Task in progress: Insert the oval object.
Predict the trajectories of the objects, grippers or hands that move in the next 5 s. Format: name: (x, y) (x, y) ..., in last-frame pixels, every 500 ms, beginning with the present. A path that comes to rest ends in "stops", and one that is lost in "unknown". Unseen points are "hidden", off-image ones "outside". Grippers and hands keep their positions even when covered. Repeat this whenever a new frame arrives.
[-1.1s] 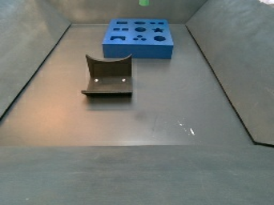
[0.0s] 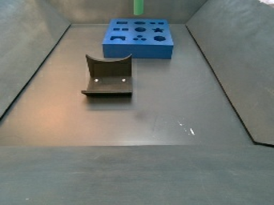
green oval peg: (138, 7) (140, 6) (140, 6) (141, 6) (142, 8) (142, 10) (141, 11) (139, 12) (142, 12) (140, 12) (138, 12)

